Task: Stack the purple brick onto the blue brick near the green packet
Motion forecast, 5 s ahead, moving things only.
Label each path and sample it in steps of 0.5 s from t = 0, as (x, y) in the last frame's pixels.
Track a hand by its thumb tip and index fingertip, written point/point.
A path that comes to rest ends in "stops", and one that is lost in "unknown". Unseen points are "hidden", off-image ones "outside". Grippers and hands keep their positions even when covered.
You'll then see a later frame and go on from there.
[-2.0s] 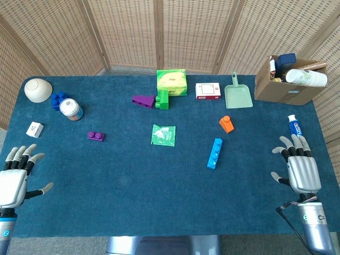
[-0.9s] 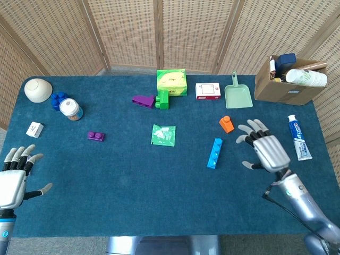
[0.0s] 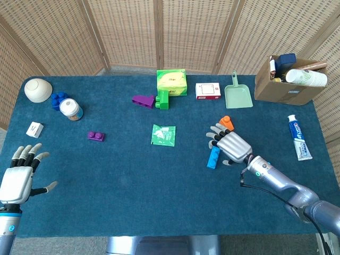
long light-blue brick: (215, 154) (215, 154) (215, 154) (215, 154) (215, 154) (217, 155) (217, 156) (210, 160) (201, 164) (184, 164) (169, 165)
left robot hand: (56, 182)/(48, 154) (54, 182)/(46, 152) (53, 183)/(44, 154) (52, 184)/(43, 154) (50, 184)/(42, 155) (50, 184)/(41, 155) (49, 185)/(40, 155) (48, 184)/(39, 155) (46, 184)/(37, 155) (44, 184)/(34, 155) (41, 185)/(30, 157)
right robot hand: (223, 162)/(210, 148) (220, 161)/(207, 149) (221, 161)/(207, 149) (222, 161)/(208, 151) (222, 162)/(210, 152) (222, 163)/(212, 155) (221, 163)/(211, 156) (215, 167)/(204, 159) (206, 171)/(194, 164) (188, 170)/(177, 164) (174, 171)/(162, 165)

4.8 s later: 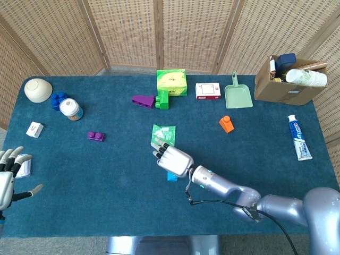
long light-blue brick: (173, 165) (163, 165) (158, 163) stops
left robot hand: (42, 185)/(31, 156) (40, 186)/(29, 157) (37, 187)/(26, 159) (37, 188)/(25, 159) (38, 187)/(27, 158) (43, 186)/(34, 157) (50, 182)/(43, 152) (55, 177)/(52, 147) (58, 172)/(57, 142) (64, 161)/(66, 133) (82, 148)/(83, 125)
right robot hand: (178, 171)/(166, 165) (168, 171)/(156, 165) (162, 168)/(151, 163) (163, 166)/(146, 162) (165, 166)/(143, 160) (177, 157)/(160, 146) (209, 150)/(198, 133) (244, 155)/(239, 136) (264, 164)/(263, 146) (267, 167)/(268, 149) (275, 169)/(277, 151)

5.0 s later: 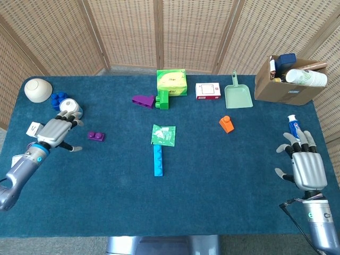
purple two-stud brick: (96, 137) (96, 137) (96, 137) (95, 137) (95, 136) (99, 136) (118, 150) (132, 161) (141, 163) (150, 167) (154, 167)
left robot hand: (82, 148)/(83, 125) (91, 146)/(92, 126) (96, 144)/(96, 129) (94, 141)/(95, 132) (94, 139)/(94, 132) (96, 139)/(98, 133) (115, 153)/(118, 147) (129, 163)/(133, 158) (138, 164)/(142, 160) (146, 168)/(151, 165) (149, 167)/(154, 165)
right robot hand: (275, 169)/(277, 151) (282, 170)/(285, 153) (288, 171)/(291, 154) (293, 173)/(296, 156) (294, 174)/(298, 156) (292, 173)/(297, 156) (293, 173)/(298, 156) (297, 174)/(303, 157) (301, 174)/(308, 158) (307, 176)/(316, 159) (310, 177)/(320, 160)

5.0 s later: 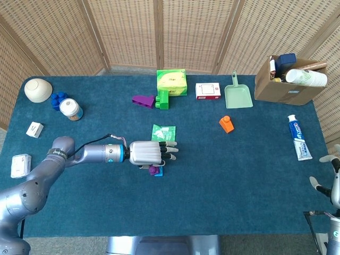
purple two-stud brick: (154, 167) (156, 166) (157, 165) (159, 164) stops
left robot hand: (149, 167)/(154, 165) (151, 166)/(156, 164) (153, 165)/(157, 164) (155, 164)/(159, 162) (157, 163)/(163, 161) (157, 161)/(165, 159) (158, 170)/(171, 156) (160, 176)/(174, 154) (163, 180)/(177, 157) (167, 183)/(180, 160) (167, 185)/(181, 162)
right robot hand: (310, 177)/(320, 160) (311, 178)/(321, 161) (314, 180)/(324, 163) (315, 181)/(326, 164) (316, 181)/(327, 164) (315, 182)/(326, 165) (311, 181)/(321, 164) (310, 181)/(320, 164) (313, 183)/(323, 166) (316, 184)/(327, 168) (317, 185)/(328, 168)

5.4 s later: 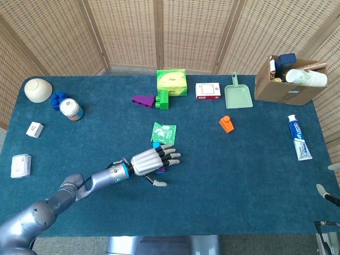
left robot hand: (166, 184)/(180, 161) (169, 183)/(183, 160) (172, 183)/(185, 160) (172, 184)/(185, 161) (172, 184)/(185, 160) (172, 183)/(186, 159) (174, 184)/(187, 160) (172, 185)/(185, 161) (170, 185)/(183, 162) (170, 187)/(183, 163) (171, 188)/(185, 164)

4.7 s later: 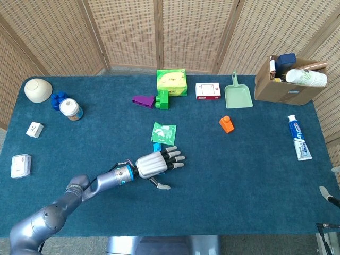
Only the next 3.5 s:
left robot hand: (170, 188)/(184, 165) (172, 188)/(186, 164) (170, 190)/(185, 167) (169, 191)/(183, 167) (172, 182)/(186, 156) (154, 171)/(166, 141) (98, 166)/(99, 137) (64, 164)/(59, 135)
right robot hand: (320, 186)/(332, 170) (320, 186)/(331, 170) (320, 186)/(331, 170) (319, 186)/(331, 170) (319, 184)/(330, 167) (311, 176)/(319, 158) (300, 172)/(305, 151) (293, 169)/(296, 147)

